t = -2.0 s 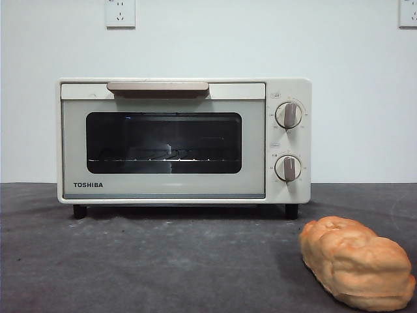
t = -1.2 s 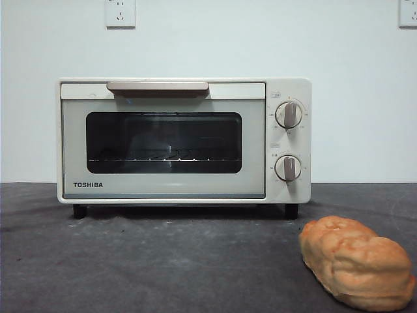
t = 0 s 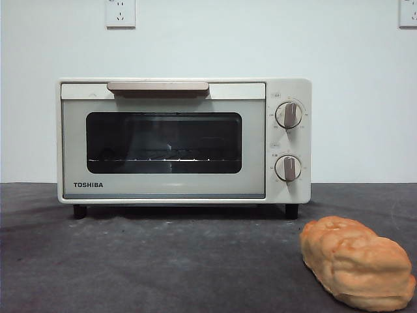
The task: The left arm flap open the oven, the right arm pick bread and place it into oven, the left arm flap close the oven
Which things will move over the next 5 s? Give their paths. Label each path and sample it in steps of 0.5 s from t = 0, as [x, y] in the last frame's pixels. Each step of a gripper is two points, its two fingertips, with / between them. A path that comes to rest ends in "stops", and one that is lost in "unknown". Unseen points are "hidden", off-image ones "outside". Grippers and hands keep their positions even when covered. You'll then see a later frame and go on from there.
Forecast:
golden bread loaf: [357, 263] [357, 263] [357, 263] [357, 263] [357, 263] [357, 263] [355, 224] [353, 110] [357, 68] stops
left gripper: outside outside outside outside outside outside outside outside [126, 55]/[130, 50] [144, 80]/[149, 76] [157, 87]/[161, 82]
right gripper: outside outside [406, 13]/[416, 47] [354, 116]/[408, 150] [306, 210]/[373, 214] [304, 257]/[371, 242] [319, 215]/[365, 205] [318, 101]/[364, 91] [322, 63]/[369, 46] stops

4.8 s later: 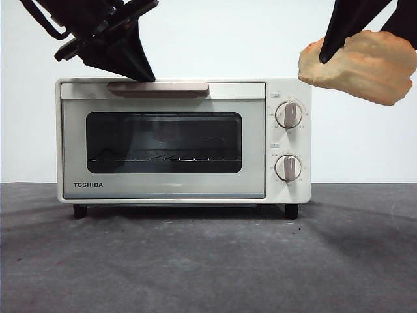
golden bread loaf: [358, 67] [358, 67] [358, 67] [341, 66] [254, 94] [196, 135] [192, 149] [196, 151] stops
oven door with glass window: [164, 140] [157, 148] [152, 187] [149, 218] stops
left gripper: [150, 84]/[154, 80] [163, 95]/[168, 89] [151, 120]/[159, 115] [124, 121]/[132, 116] [37, 73]/[42, 68] outside outside outside outside outside outside
right gripper: [323, 62]/[370, 45] [323, 62]/[370, 45] [322, 61]/[368, 45] [308, 59]/[354, 45] [228, 84]/[269, 80] [180, 123]/[213, 127] [176, 138]/[211, 144] [175, 141]/[218, 148] [170, 130]/[220, 137] [170, 84]/[224, 93] [199, 15]/[257, 24]

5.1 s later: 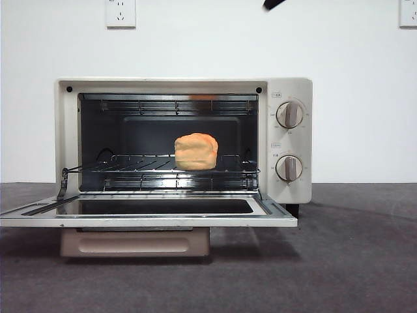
golden bread loaf: [196, 152] [196, 152] [196, 152] [196, 152] [196, 152] [196, 152] [196, 152] [199, 148] [201, 141] stops
oven door with glass window: [149, 218] [149, 218] [149, 218] [149, 218] [149, 218] [149, 218] [149, 218] [150, 202] [156, 163] [162, 139] [164, 140]
left gripper: outside outside [0, 55]/[3, 52] [0, 121]/[2, 116] [3, 165]/[10, 159] [9, 223]/[16, 218] [16, 239]/[24, 233] [29, 229]/[36, 223] [48, 191]/[52, 184] [56, 138]/[59, 133] [50, 77]/[53, 72]
right gripper: [207, 0]/[266, 8] outside [308, 1]/[312, 5] [311, 4]/[315, 9] [316, 9]/[320, 15] [318, 11]/[323, 17] [318, 11]/[323, 17] [319, 11]/[323, 18] [319, 11]/[323, 18] [318, 10]/[323, 16] [315, 6]/[320, 12]

